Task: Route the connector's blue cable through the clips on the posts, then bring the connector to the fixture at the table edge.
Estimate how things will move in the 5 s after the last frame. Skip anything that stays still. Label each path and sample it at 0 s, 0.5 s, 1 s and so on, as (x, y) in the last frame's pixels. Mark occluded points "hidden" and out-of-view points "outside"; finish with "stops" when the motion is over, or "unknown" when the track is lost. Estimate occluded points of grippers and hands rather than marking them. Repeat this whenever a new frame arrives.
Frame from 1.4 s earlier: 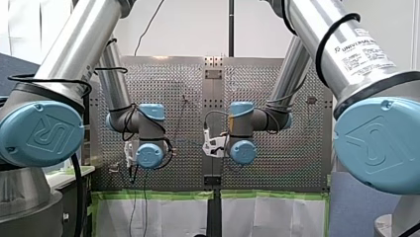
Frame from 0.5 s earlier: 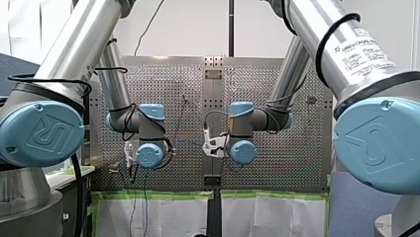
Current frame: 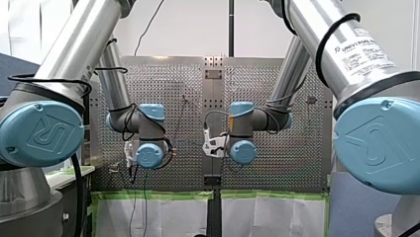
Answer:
robot's left gripper: (165, 145) (165, 145) (165, 145) (165, 145) (165, 145) (165, 145) (165, 145) (165, 145) (165, 145) (165, 144) (161, 152)
robot's right gripper: (225, 140) (225, 140) (225, 140) (225, 140) (225, 140) (225, 140) (225, 140) (225, 140) (225, 140) (225, 140) (226, 149)

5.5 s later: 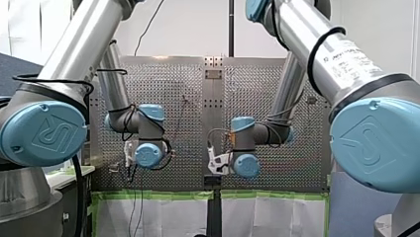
thin blue cable: (178, 142) (179, 140) (178, 136) (177, 129) (176, 123) (176, 120) stops
robot's left gripper: (164, 147) (165, 148) (168, 141) (159, 128) (159, 110) (162, 98) (162, 97) (166, 97) (166, 100) stops
robot's right gripper: (231, 158) (234, 155) (227, 147) (223, 122) (225, 97) (234, 85) (235, 91) (235, 92) (234, 93) (233, 93) (233, 96)

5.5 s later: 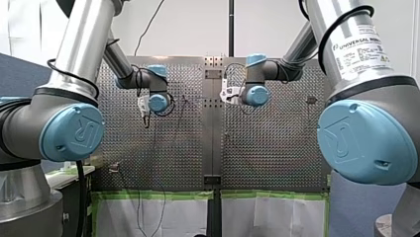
robot's left gripper: (168, 99) (167, 101) (168, 104) (169, 102) (168, 102) (167, 104) (169, 109) (167, 103) (171, 104) (178, 105) (180, 100)
robot's right gripper: (236, 96) (242, 100) (242, 97) (240, 103) stops

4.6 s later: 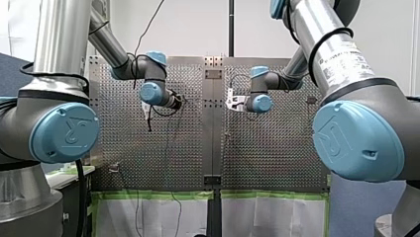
robot's left gripper: (178, 103) (180, 99) (179, 98) (179, 98) (178, 98) (186, 96) (197, 95) (197, 98) (197, 100) stops

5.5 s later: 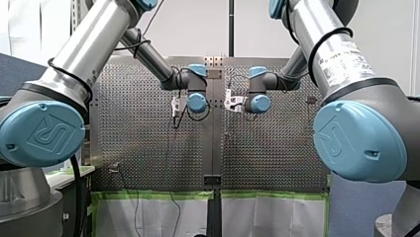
robot's left gripper: (200, 106) (198, 103) (201, 99) (202, 101) (199, 100) (198, 100) (199, 101) (199, 107) (201, 120) (202, 125) (207, 127)
robot's right gripper: (236, 106) (236, 106) (237, 105) (237, 106) (237, 106) (236, 106) (236, 106) (239, 111) (243, 117) (244, 114) (247, 118)

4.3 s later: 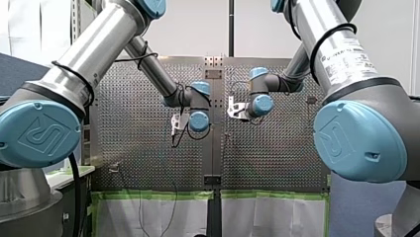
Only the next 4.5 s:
thin blue cable: (185, 121) (186, 122) (187, 124) (190, 126) (192, 127) (193, 128) stops
robot's left gripper: (200, 125) (206, 126) (207, 128) (211, 134) (212, 133) (211, 138) (213, 137) (215, 135) (214, 135) (214, 140)
robot's right gripper: (243, 116) (245, 114) (249, 124) (256, 130) (262, 135) (262, 132) (266, 132) (268, 133) stops

